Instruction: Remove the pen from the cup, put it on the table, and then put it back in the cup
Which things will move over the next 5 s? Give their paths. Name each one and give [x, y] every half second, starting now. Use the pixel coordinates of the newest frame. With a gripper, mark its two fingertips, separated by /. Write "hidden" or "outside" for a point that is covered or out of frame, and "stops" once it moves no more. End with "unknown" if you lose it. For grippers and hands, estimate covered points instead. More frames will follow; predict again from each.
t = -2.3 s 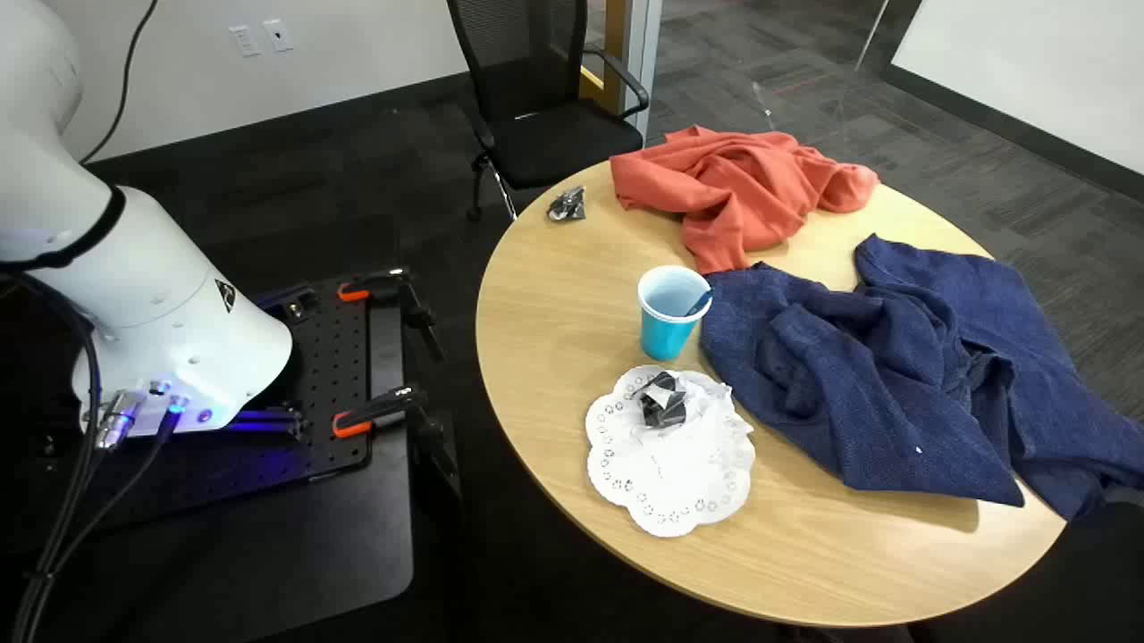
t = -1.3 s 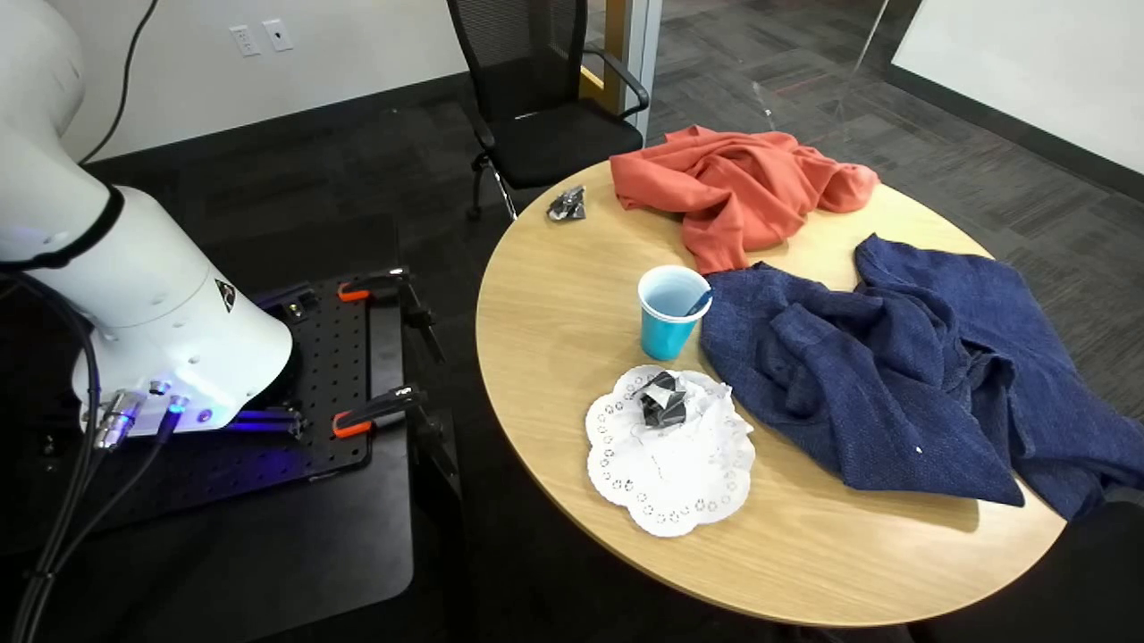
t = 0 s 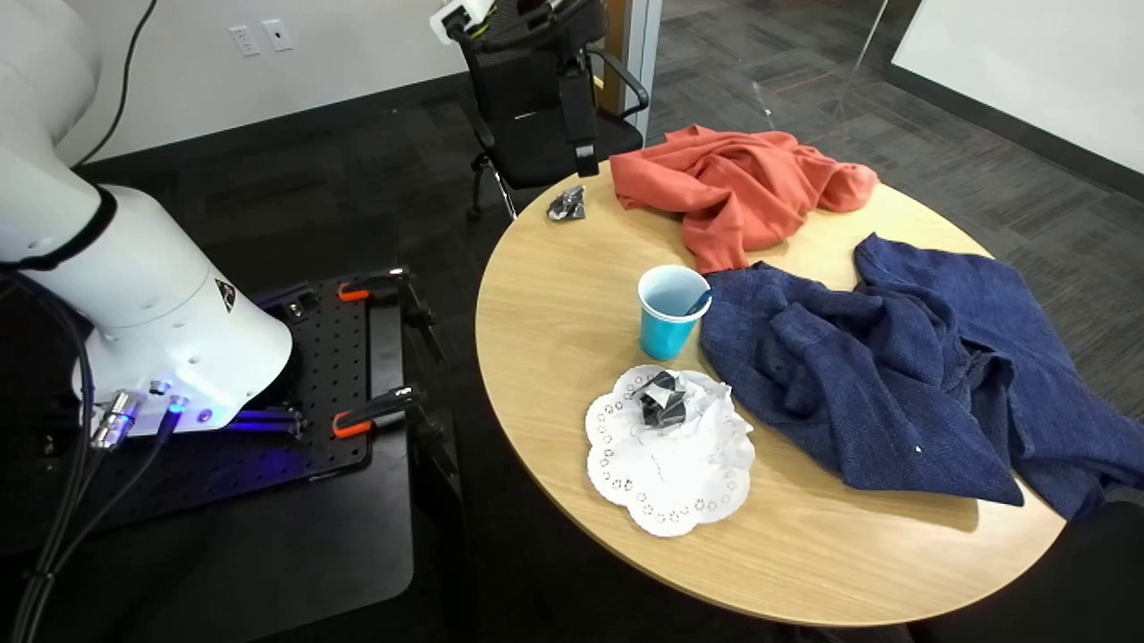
gripper: [593, 172]/[588, 136] [593, 172]/[587, 136] [602, 195]/[601, 156] [646, 241]/[647, 196] [667, 269]/[668, 222] [669, 271]/[671, 225] [671, 279]/[673, 238] [668, 290]/[670, 271] [674, 302]/[675, 283] [683, 305]/[683, 290] [689, 313]/[689, 297]

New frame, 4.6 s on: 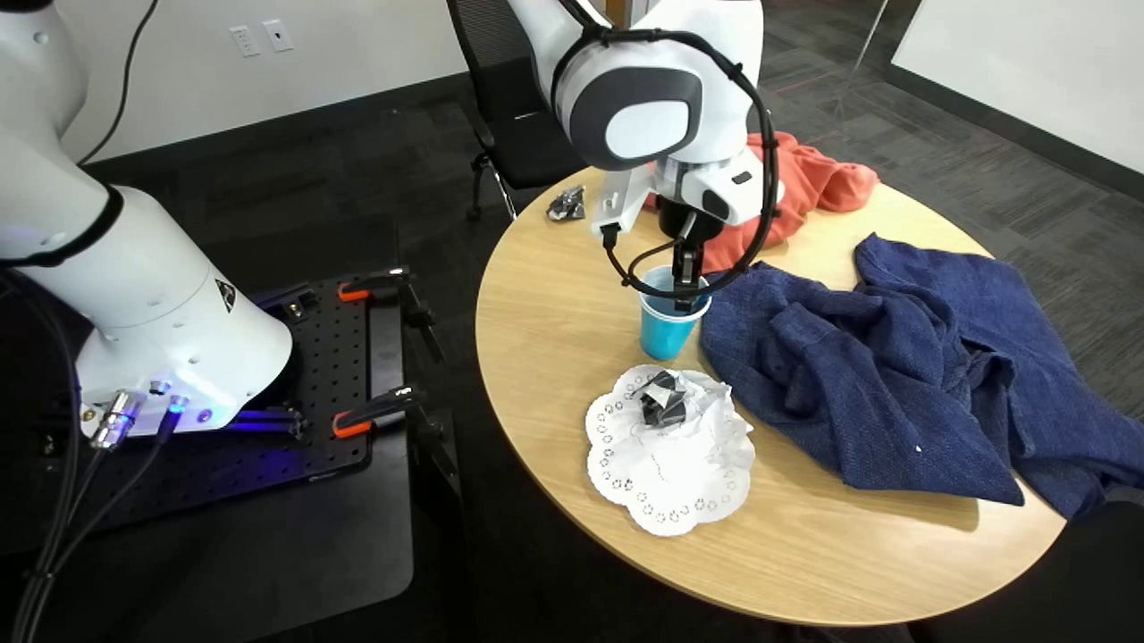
blue pen: [686, 316] [686, 316] [688, 316] [690, 313] [697, 290] [703, 254] [697, 214] [657, 187] [614, 198] [613, 216] [620, 243]
gripper: [684, 308]/[684, 291] [689, 314]/[690, 299] [693, 313]/[693, 305] [697, 307]/[697, 300] [701, 291]/[701, 283] [710, 252]/[709, 243] [701, 209]/[698, 201] [663, 177]/[659, 170] [608, 175]/[605, 170] [623, 201]/[619, 197] [635, 238]/[631, 234]

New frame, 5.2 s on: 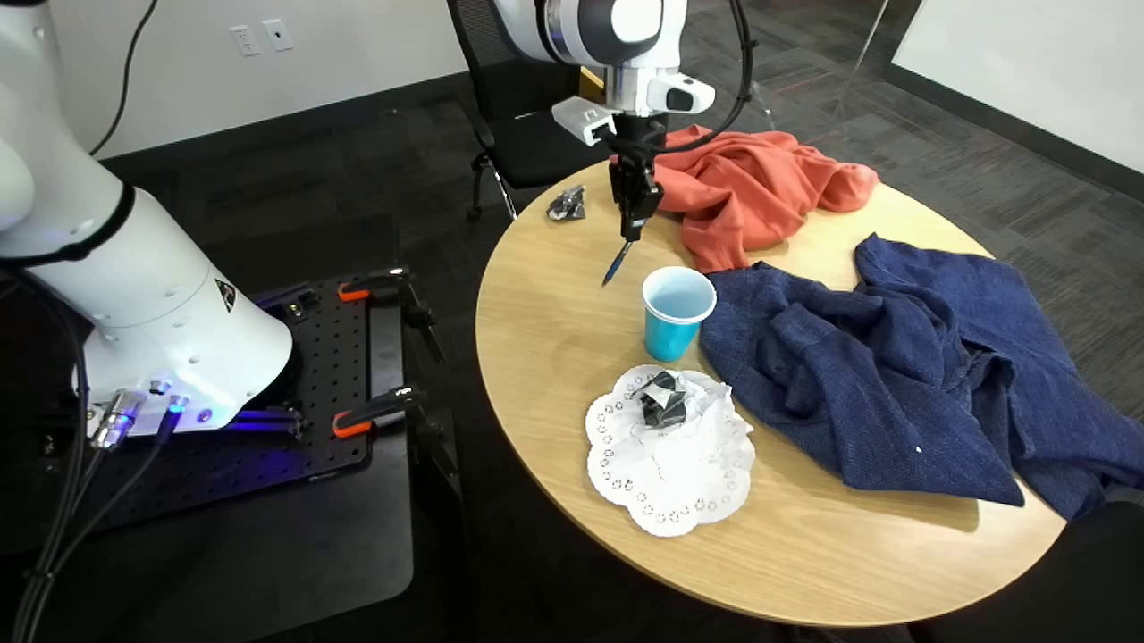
blue pen: [622, 254] [630, 276] [636, 287] stops
gripper: [632, 239]/[629, 235] [635, 238]/[626, 231] [648, 236]/[622, 217] [660, 237]/[623, 217] [671, 240]/[627, 221] [672, 240]/[628, 220] [674, 257]/[634, 235] [677, 269]/[640, 244] [677, 281]/[640, 255] [670, 285]/[646, 267] [660, 278]/[653, 273]

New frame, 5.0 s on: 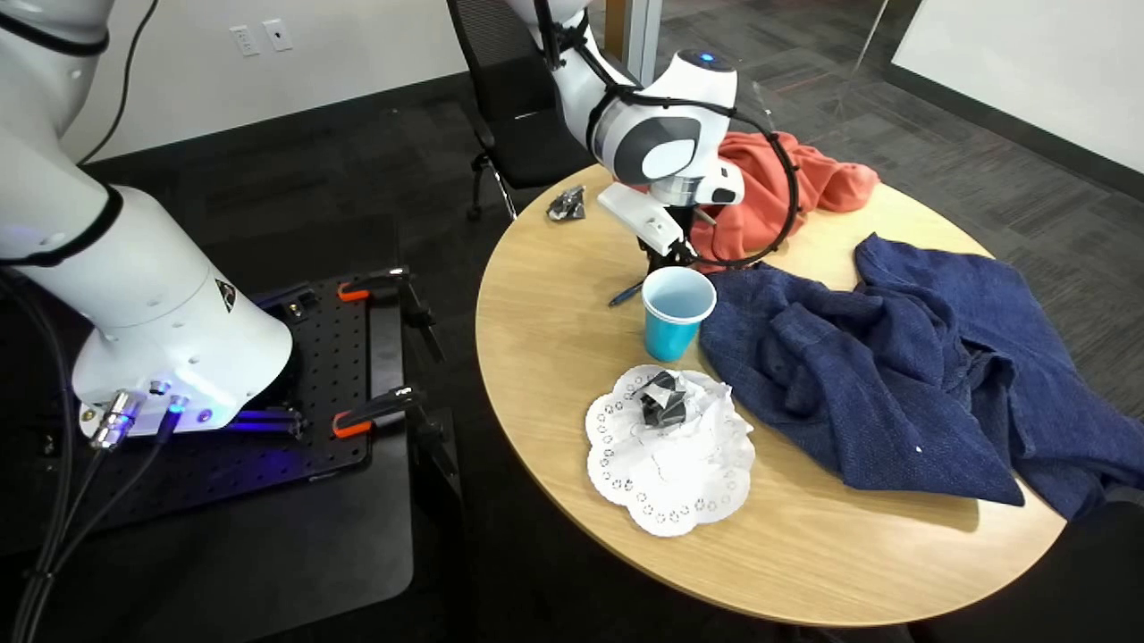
blue pen: [640, 286] [654, 262] [671, 226] [677, 197] [669, 209] [661, 220] [651, 227] [652, 228] [677, 217] [703, 207] [731, 205]
gripper: [660, 278]/[653, 273] [677, 255]/[670, 250] [697, 216]/[689, 211] [705, 182]/[697, 178] [709, 186]/[701, 180] [706, 207]/[698, 201] [697, 218]/[690, 210] [697, 221]/[691, 214] [713, 206]/[708, 200] [743, 196]/[741, 190] [762, 194]/[763, 189]

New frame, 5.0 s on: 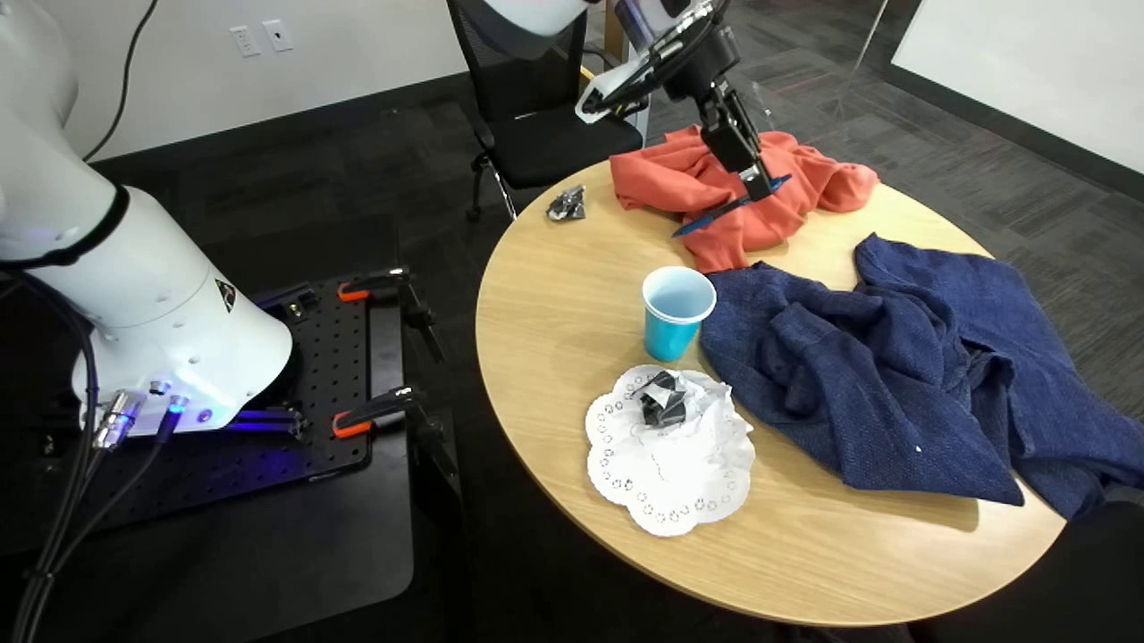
blue pen: [731, 205] [734, 204] [735, 202] [735, 200] [735, 200] [733, 212] [722, 231] [710, 250] [702, 264] [695, 278] [690, 292]
gripper: [762, 194]/[763, 189] [760, 191]/[763, 187] [760, 188]/[766, 184] [753, 183]/[760, 180] [751, 186]/[758, 182] [748, 198]/[756, 194] [735, 217]/[743, 213] [722, 238]/[730, 234] [712, 252]/[720, 248] [704, 267]/[712, 263] [696, 280]/[709, 274]

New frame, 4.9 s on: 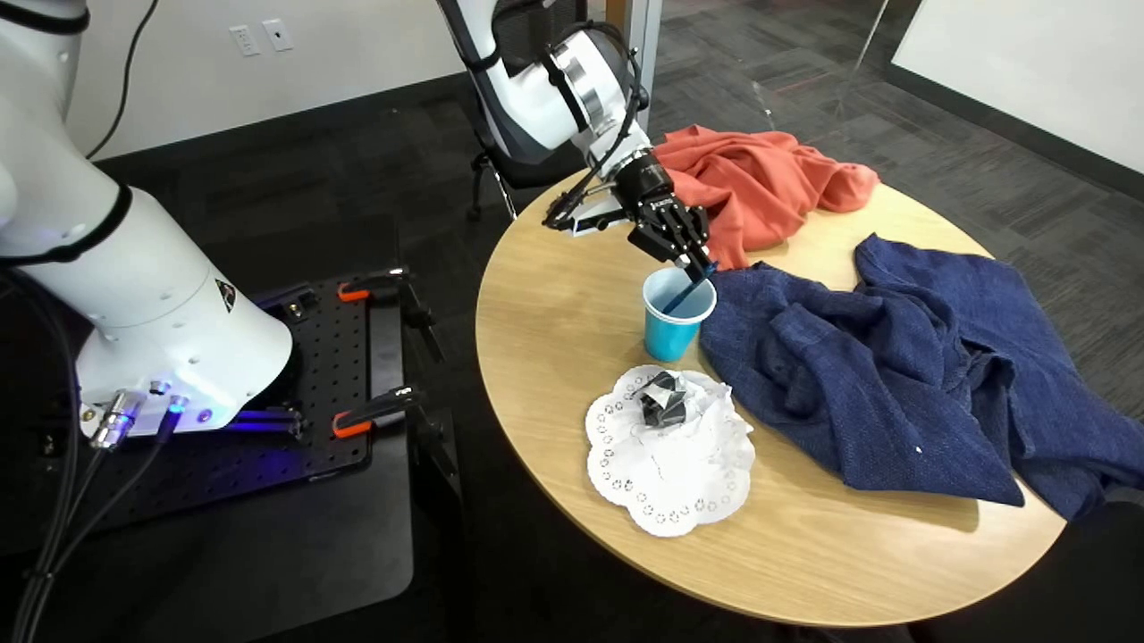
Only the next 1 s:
gripper: [699, 279]/[707, 275] [694, 268]/[728, 254] [700, 220]/[756, 196]

